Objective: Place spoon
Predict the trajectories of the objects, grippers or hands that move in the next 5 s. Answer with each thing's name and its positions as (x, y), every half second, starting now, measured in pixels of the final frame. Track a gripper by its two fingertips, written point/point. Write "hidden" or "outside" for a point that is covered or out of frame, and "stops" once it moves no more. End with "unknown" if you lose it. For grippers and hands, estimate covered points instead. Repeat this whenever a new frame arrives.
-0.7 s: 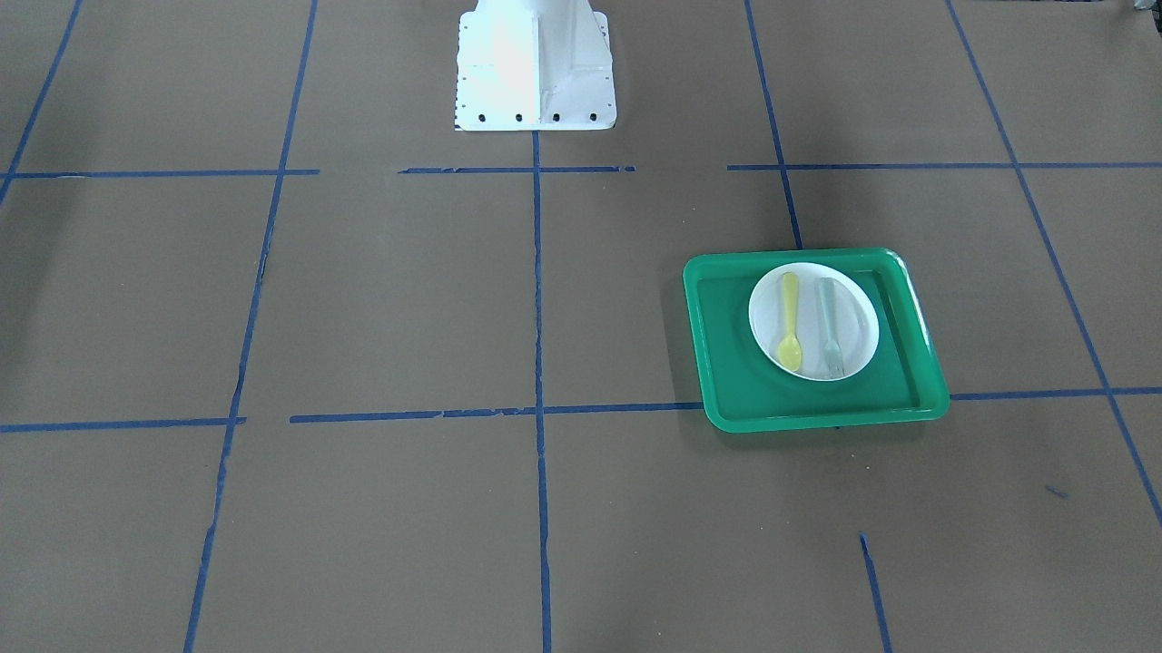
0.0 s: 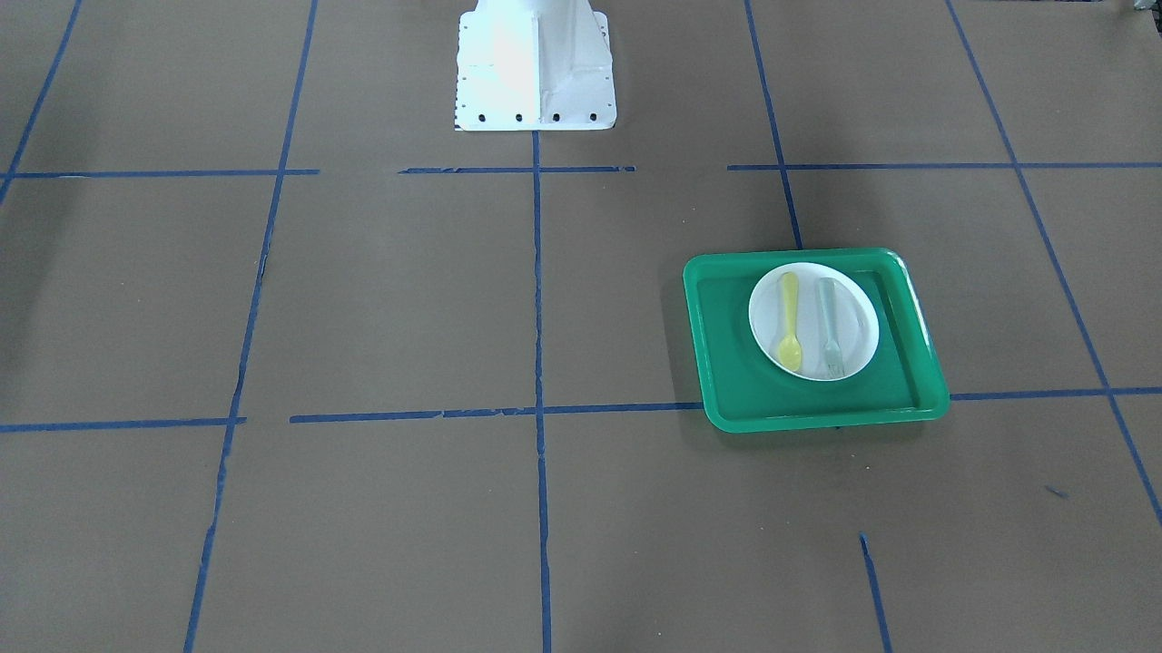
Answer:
black robot gripper: outside outside (844, 298)/(917, 308) (819, 314)/(884, 324) (789, 320)/(838, 328) (775, 317)/(809, 324) (778, 319)/(806, 325) (783, 320)/(805, 325) (787, 321)/(805, 325) (795, 325)/(809, 328) (794, 332)/(808, 334)

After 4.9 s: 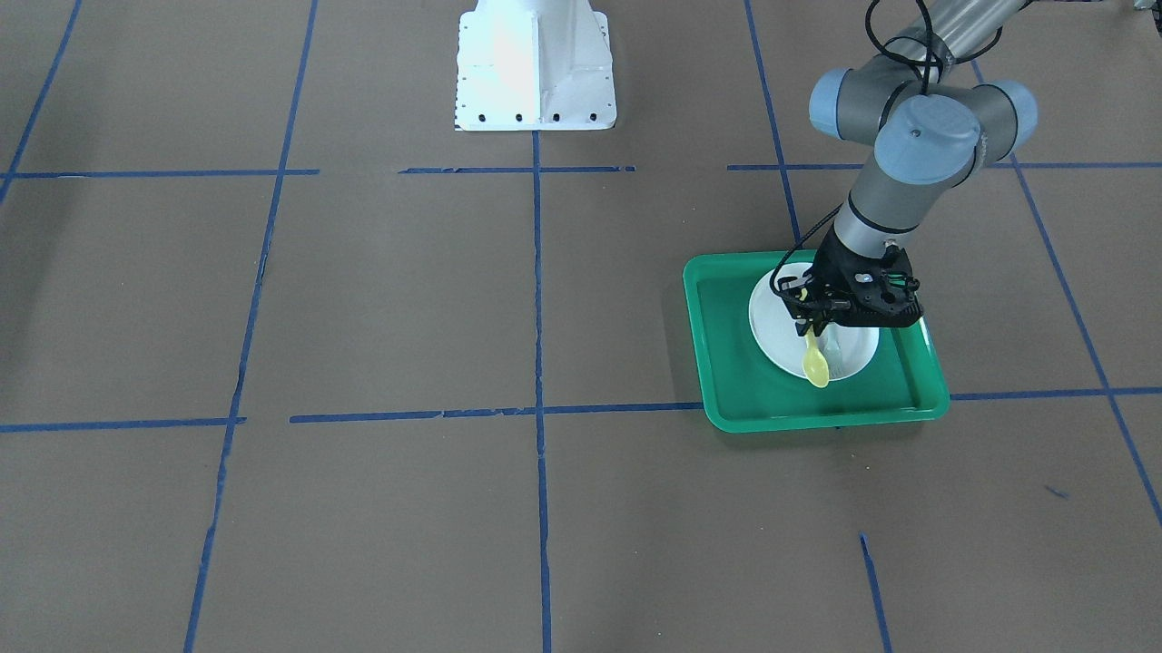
yellow plastic spoon: (812, 339) (781, 341) (751, 343) (733, 345) stops
black robot gripper: (802, 332)/(817, 334) (773, 333)/(787, 335) (743, 335)/(756, 337) (742, 335)/(768, 336) (779, 333)/(837, 332) (801, 332)/(877, 330) outside outside outside outside outside

